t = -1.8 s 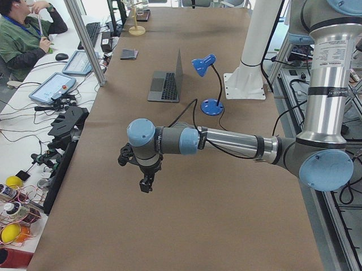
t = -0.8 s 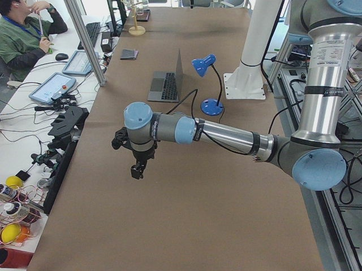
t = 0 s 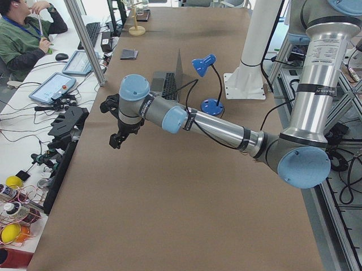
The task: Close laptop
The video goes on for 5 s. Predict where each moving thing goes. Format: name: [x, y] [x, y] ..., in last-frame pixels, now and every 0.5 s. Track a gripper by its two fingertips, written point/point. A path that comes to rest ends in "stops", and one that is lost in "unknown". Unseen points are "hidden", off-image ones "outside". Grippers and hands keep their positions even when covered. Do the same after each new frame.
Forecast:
robot's left gripper: [118, 147]/[134, 134] [130, 124]/[143, 110] [151, 106]/[159, 91] [168, 96]/[174, 81] [177, 86]/[180, 79] [183, 79]/[183, 79] [185, 77]/[185, 77] [182, 77]/[182, 77] [180, 76]/[180, 76] [179, 76]/[179, 76] [177, 77]/[177, 77]
robot's right gripper: [181, 4]/outside [181, 7]/[179, 4] [182, 14]/[182, 13] [188, 23]/[188, 22] [196, 27]/[196, 27] [197, 30]/[197, 30] [197, 39]/[197, 39] [196, 48]/[196, 48] [187, 51]/[187, 51] [181, 51]/[181, 51] [177, 52]/[177, 52]

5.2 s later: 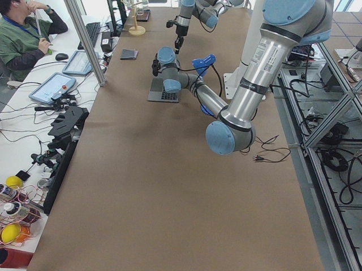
robot's left gripper: [175, 77]/[175, 77] [171, 80]/[171, 80] [165, 81]/[165, 81] [158, 84]/[158, 84] [153, 88]/[153, 88] [150, 92]/[150, 92] [150, 96]/[150, 96] [151, 97]/[151, 97] [149, 92]/[149, 91] [145, 96]/[148, 90] [131, 121]/[142, 109]
robot's right gripper: [175, 52]/[175, 52] [171, 53]/[171, 53] [166, 55]/[166, 55] [162, 58]/[162, 58] [159, 62]/[159, 62] [156, 66]/[156, 66] [155, 69]/[155, 69] [155, 70]/[155, 70] [152, 61]/[152, 61] [156, 40]/[157, 39] [167, 20]/[167, 15]

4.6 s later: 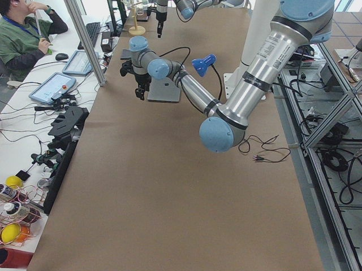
robot's left gripper: [142, 100]/[147, 92] [130, 133]/[141, 120] [141, 182]/[152, 164] [155, 202]/[164, 181] [159, 201]/[168, 180] [161, 199]/[169, 179] [161, 199]/[170, 179] [161, 199]/[169, 179] [160, 198]/[169, 178] [159, 195]/[168, 176] [159, 195]/[168, 175]
robot's right gripper: [158, 35]/[159, 32] [171, 15]/[171, 9] [186, 2]/outside [192, 2]/outside [189, 2]/outside [186, 2]/outside stops

